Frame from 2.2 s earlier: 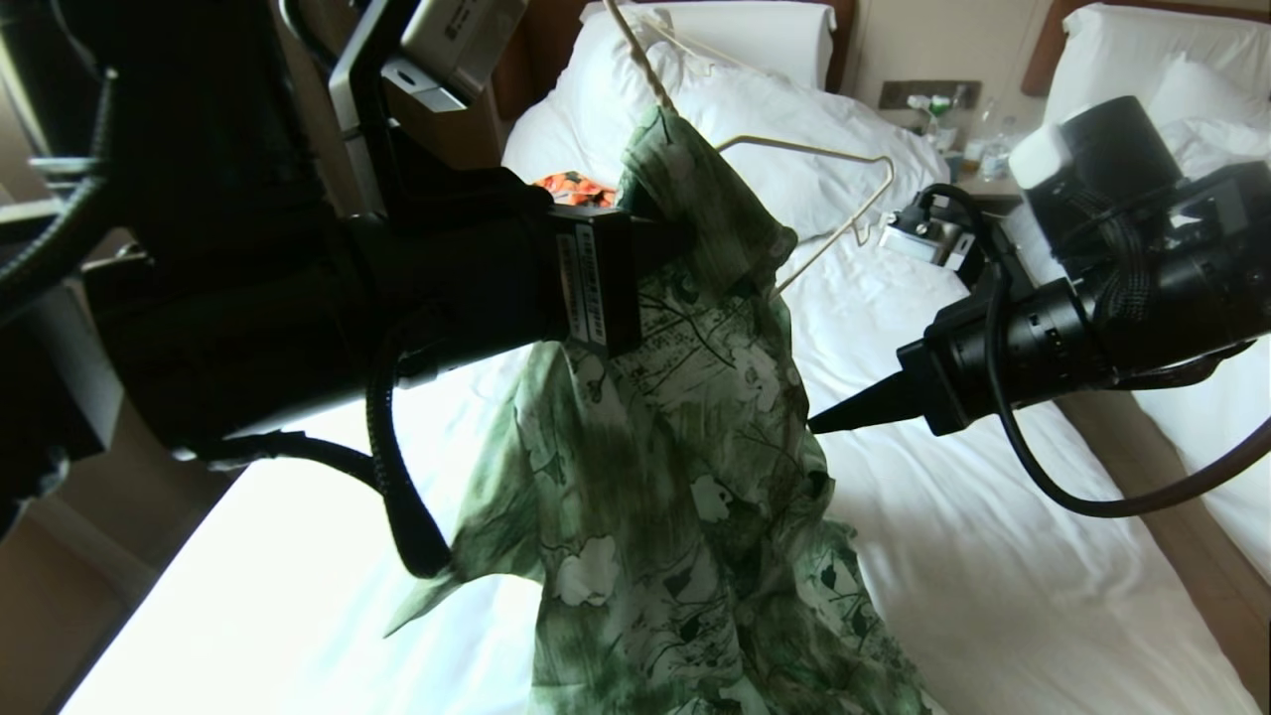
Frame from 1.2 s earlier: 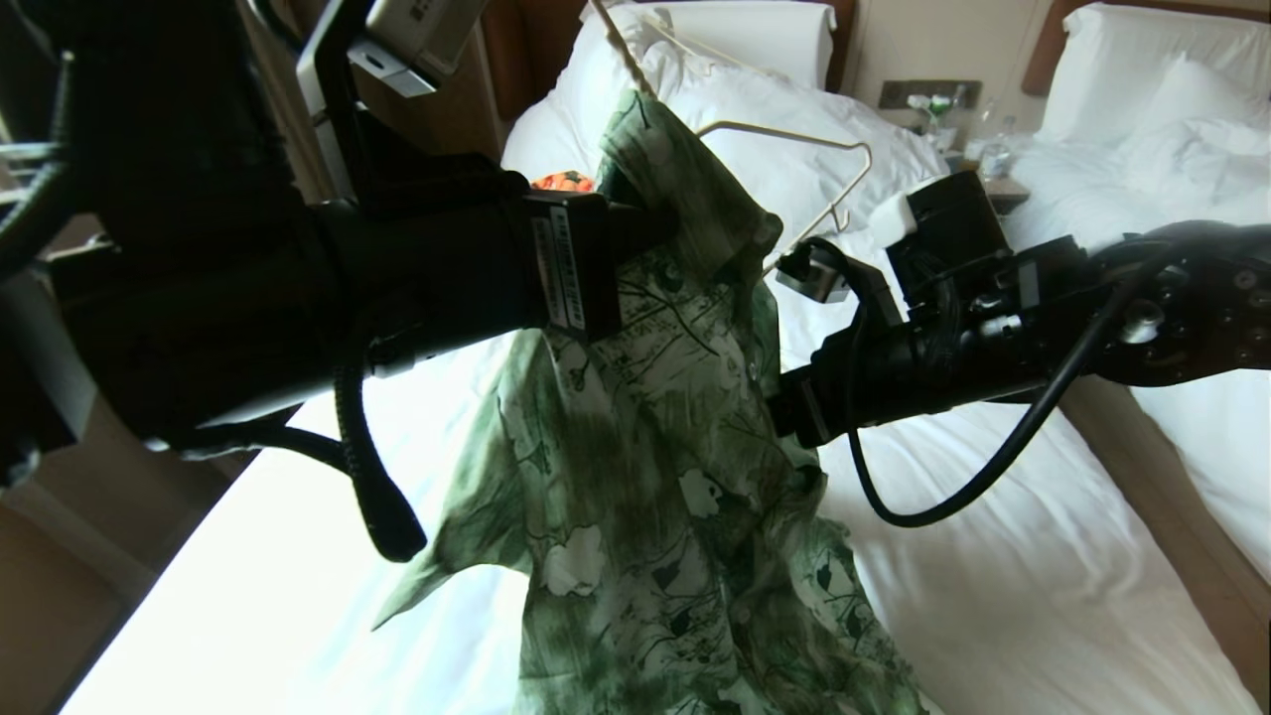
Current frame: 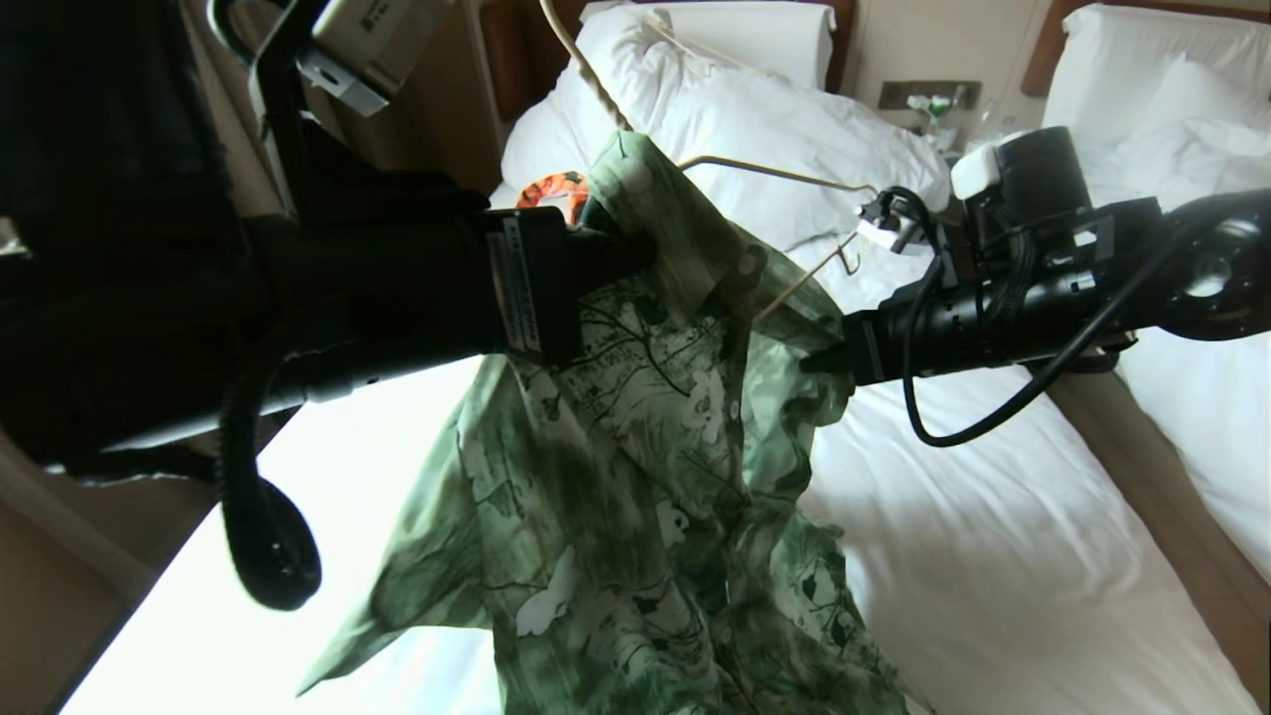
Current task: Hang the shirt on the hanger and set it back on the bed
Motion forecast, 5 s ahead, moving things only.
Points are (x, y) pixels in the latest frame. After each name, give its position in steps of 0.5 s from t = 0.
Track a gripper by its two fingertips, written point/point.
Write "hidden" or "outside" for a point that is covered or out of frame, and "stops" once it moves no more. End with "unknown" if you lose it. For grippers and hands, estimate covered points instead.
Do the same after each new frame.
green floral shirt: (632, 496) (615, 486) (595, 474) (592, 470) (589, 461) (577, 449) (564, 437) (557, 425) (549, 417) (527, 419) (507, 446)
beige wire hanger: (665, 242) (660, 212) (649, 196) (646, 189) (639, 175) (630, 161) (617, 146) (605, 128) (595, 115) (574, 112) (551, 137)
robot's left gripper: (631, 244)/(638, 245) (636, 200)/(645, 198) (617, 188)/(625, 185) (610, 182)/(618, 179) (610, 185)/(618, 182) (609, 159)/(617, 155) (593, 148)/(601, 144) (581, 128)/(589, 124) (574, 110)/(581, 106) (549, 101)/(556, 96) (529, 128)/(535, 123)
robot's right gripper: (798, 362)/(799, 362) (794, 338)/(795, 338) (797, 349)/(798, 349) (806, 349)/(808, 349) (815, 333)/(816, 333) (768, 378)/(805, 372) (719, 435)/(781, 417) (687, 438)/(756, 414) (679, 443)/(716, 431) (701, 398)/(702, 398) (738, 333)/(740, 333)

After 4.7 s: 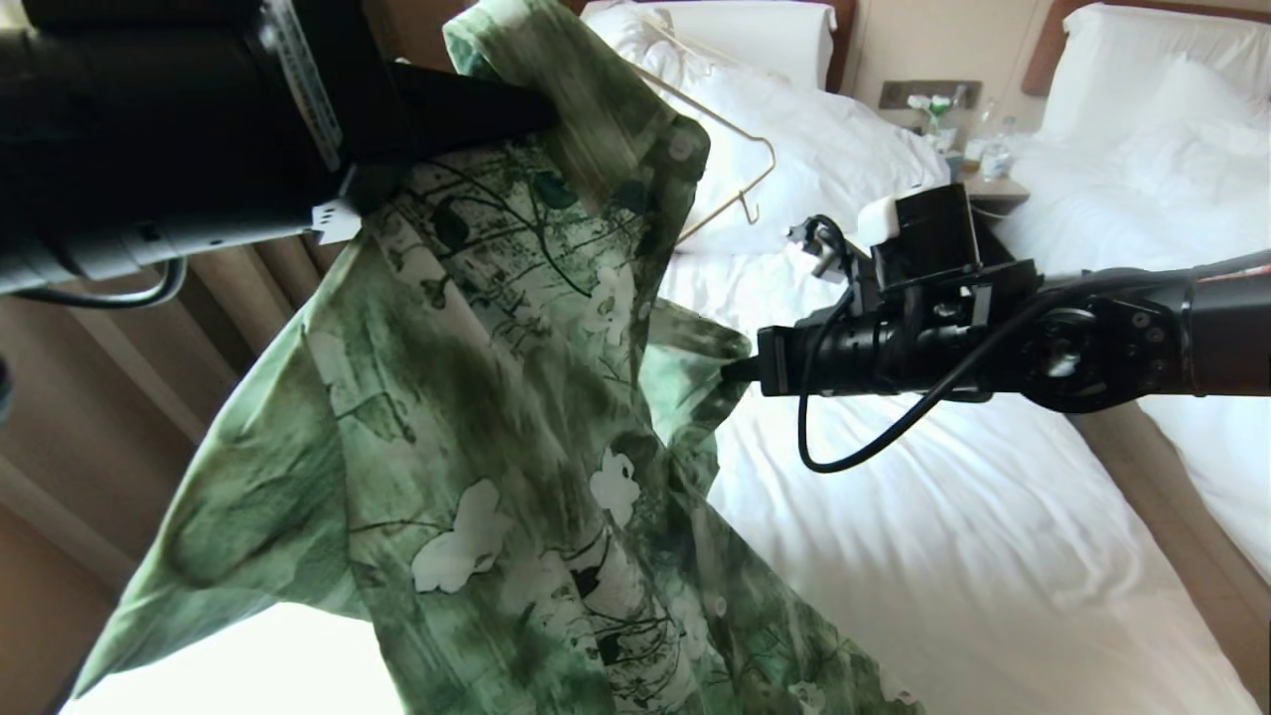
green floral shirt: (508, 429) (511, 457) (586, 513) (622, 544) (644, 565) (646, 565) (645, 562) (641, 559) (636, 558) (631, 560) (622, 556)
beige wire hanger: (562, 123) (550, 151) (601, 270) (630, 327) (642, 368) (641, 372) (638, 371) (634, 366) (630, 358) (626, 357) (618, 352)
robot's left gripper: (540, 122)/(547, 117) (533, 141)/(540, 134) (597, 274)/(605, 271) (621, 344)/(629, 343) (628, 389)/(636, 390) (652, 432)/(660, 433) (632, 400)/(639, 400) (620, 393)/(627, 394) (620, 387)/(628, 387) (617, 383)/(625, 383) (611, 383)/(618, 384)
robot's right gripper: (709, 369)/(711, 369) (746, 317)/(747, 318) (762, 290)/(764, 290) (778, 273)/(779, 273) (789, 275)/(790, 275) (795, 260)/(796, 260) (813, 270)/(814, 271) (820, 246)/(821, 247) (802, 259)/(803, 259) (776, 262)/(777, 263) (771, 257)/(773, 257)

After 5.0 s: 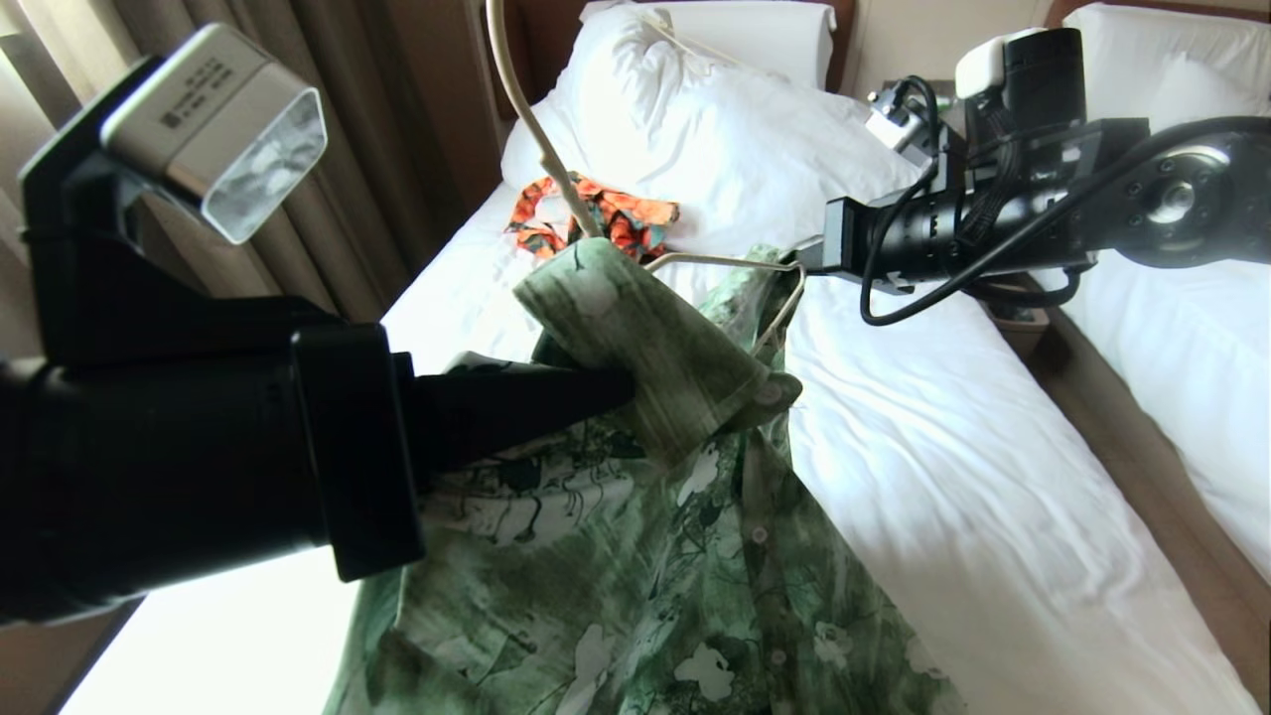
green floral shirt: (622, 556) (610, 550) (610, 555) (619, 560) (621, 562) (630, 557) (665, 539) (707, 517) (749, 495) stops
beige wire hanger: (618, 352) (598, 341) (603, 356) (613, 370) (610, 380) (611, 383) (646, 360) (690, 331) (733, 302) stops
robot's left gripper: (611, 383)/(618, 384) (589, 375)/(596, 375) (588, 383)/(595, 384) (596, 397)/(603, 398) (594, 402)/(601, 404) (596, 404)/(603, 405) (619, 415)/(626, 416) (703, 370)/(710, 371) (734, 345)/(741, 345) stops
robot's right gripper: (771, 257)/(773, 257) (777, 267)/(779, 268) (799, 275)/(801, 275) (801, 256)/(802, 257) (807, 268)/(809, 269) (807, 240)/(808, 240) (765, 204)/(767, 205) (772, 164)/(773, 164) (811, 185)/(813, 186) (860, 197)/(861, 198) (823, 239)/(837, 251)

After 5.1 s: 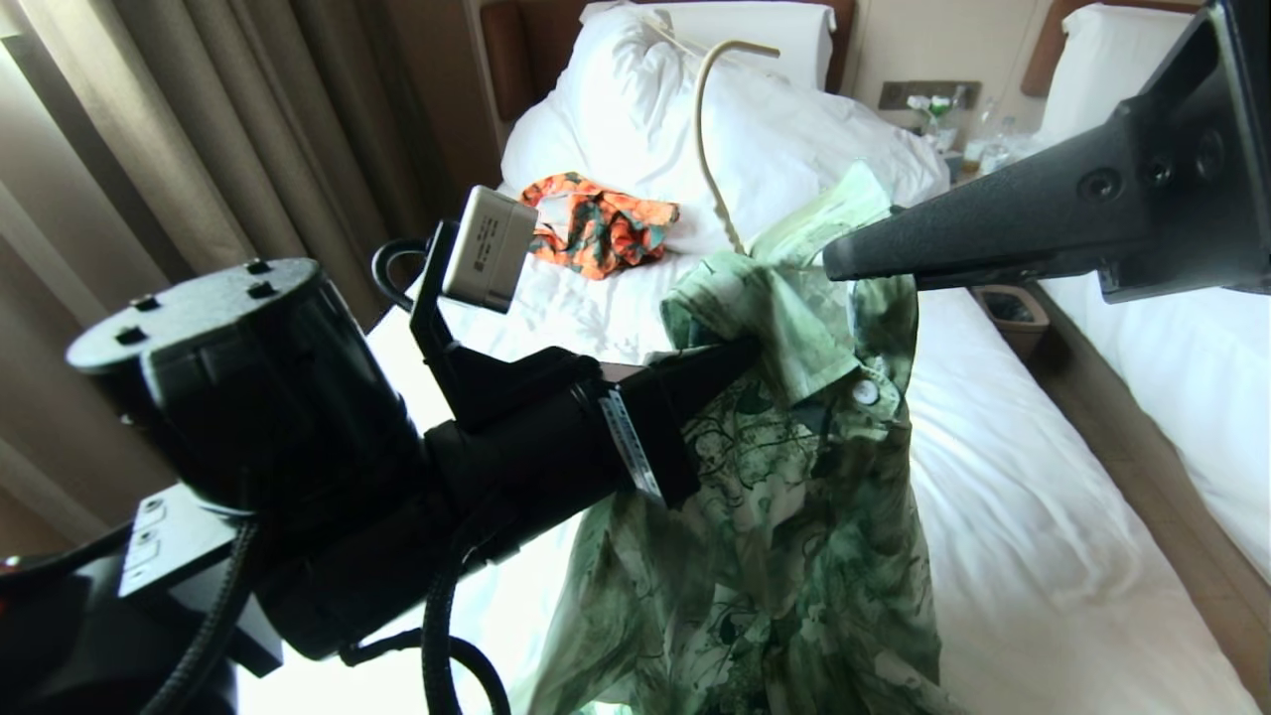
green floral shirt: (759, 496) (763, 492) (765, 486) (752, 511) (751, 512) (749, 512) (744, 511) (731, 509) (728, 515) (728, 517) (686, 520)
beige wire hanger: (743, 298) (743, 296) (741, 298) (735, 302) (736, 303) (734, 301) (727, 294) (721, 296) (716, 302) (722, 301) (714, 317)
robot's left gripper: (741, 345)/(748, 345) (739, 343)/(746, 344) (734, 346)/(741, 346) (731, 347)/(738, 347) (733, 348)/(741, 348) (733, 347)/(740, 347) (728, 341)/(735, 341) (721, 334)/(728, 334) (706, 343)/(712, 344) (668, 348)/(730, 362) (565, 364)/(641, 396)
robot's right gripper: (817, 238)/(841, 259) (891, 192)/(898, 255) (934, 149)/(934, 151) (923, 259)/(924, 259) (841, 193)/(876, 190) (678, 210)/(772, 171) (616, 237)/(696, 199) (632, 225)/(637, 222) (631, 231)/(637, 228) (639, 217)/(645, 214) (663, 198)/(669, 195)

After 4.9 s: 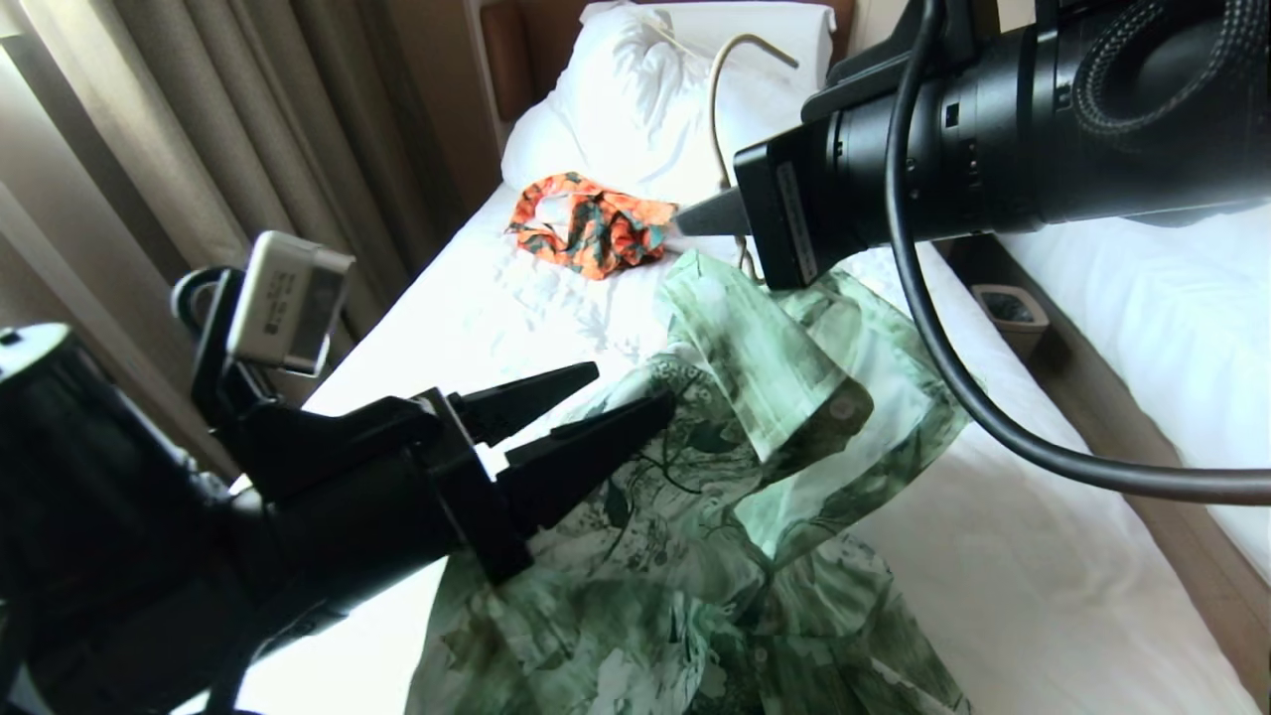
green floral shirt: (691, 522) (654, 507) (653, 503) (653, 498) (648, 480) (674, 455) (712, 423) (734, 402) (747, 387) (763, 381) (774, 384)
beige wire hanger: (715, 316) (709, 321) (720, 317) (728, 308) (736, 278) (757, 238) (784, 195) (806, 183) (820, 171) (831, 168) (836, 181)
robot's left gripper: (589, 368)/(668, 400) (350, 324)/(416, 324) (211, 333)/(265, 305) (197, 336)/(222, 317) (154, 339)/(155, 338) (127, 341)/(128, 340) (116, 344)/(117, 343) (126, 346)/(127, 346) (184, 351)/(185, 350) (309, 362)/(310, 362) (438, 371)/(492, 379)
robot's right gripper: (658, 201)/(664, 198) (696, 173)/(702, 171) (720, 167)/(726, 164) (717, 166)/(723, 164) (752, 125)/(758, 123) (780, 53)/(786, 51) (805, 12)/(811, 11) (823, 19)/(829, 17) (833, 13)/(839, 12) (855, 18)/(860, 17) (856, 37)/(861, 36)

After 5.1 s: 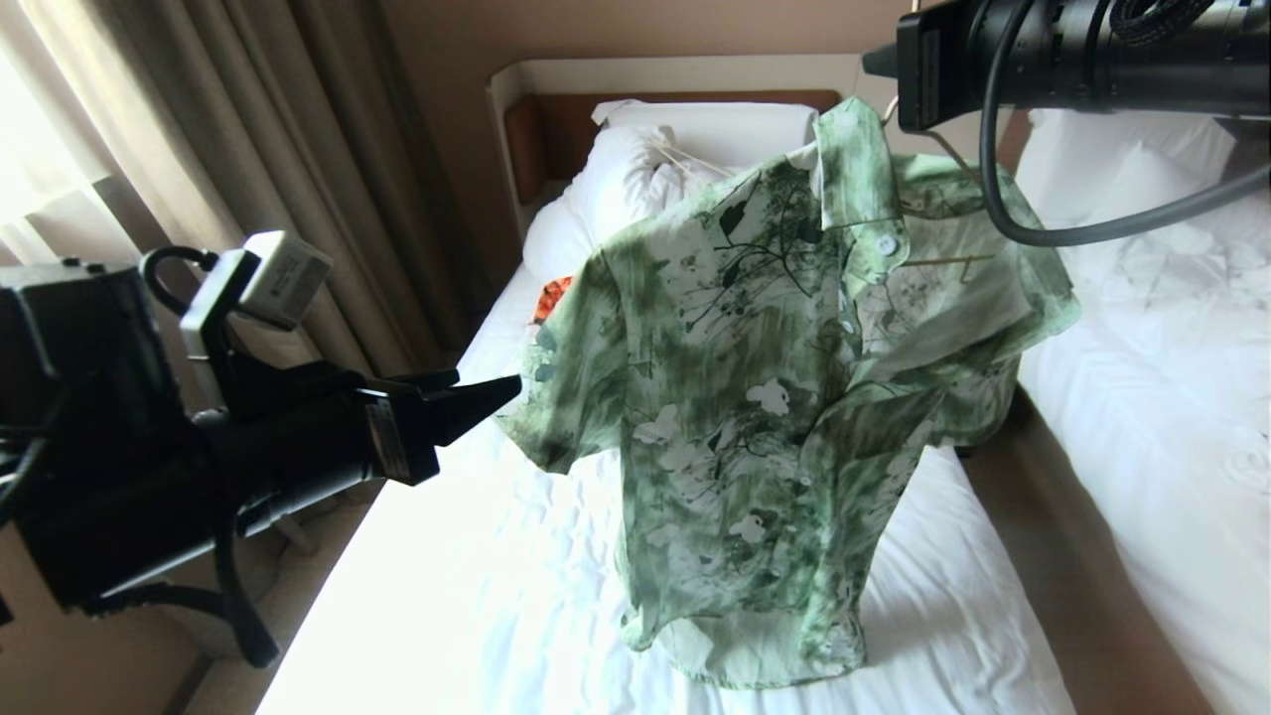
green floral shirt: (775, 385) (775, 387) (776, 387) (778, 387) (786, 386) (795, 385) (797, 381) (801, 381) (810, 363) (808, 317) (806, 298)
beige wire hanger: (836, 185) (836, 191) (838, 191) (842, 191) (850, 189) (858, 187) (864, 185) (867, 184) (878, 159) (880, 102) (884, 87)
robot's left gripper: (449, 375)/(513, 385) (508, 360)/(594, 382) (548, 381)/(614, 402) (573, 394)/(575, 395) (546, 413)/(548, 413) (546, 441)/(548, 442) (540, 445)/(552, 448) (454, 438)/(519, 452) (267, 467)/(269, 466) (173, 542)/(174, 541) (91, 608)/(93, 607)
robot's right gripper: (853, 43)/(859, 41) (852, 53)/(858, 52) (855, 53)/(861, 51) (857, 51)/(862, 49) (866, 40)/(871, 38) (874, 31)/(879, 29) (882, 28)/(888, 26) (887, 33)/(892, 31) outside outside outside

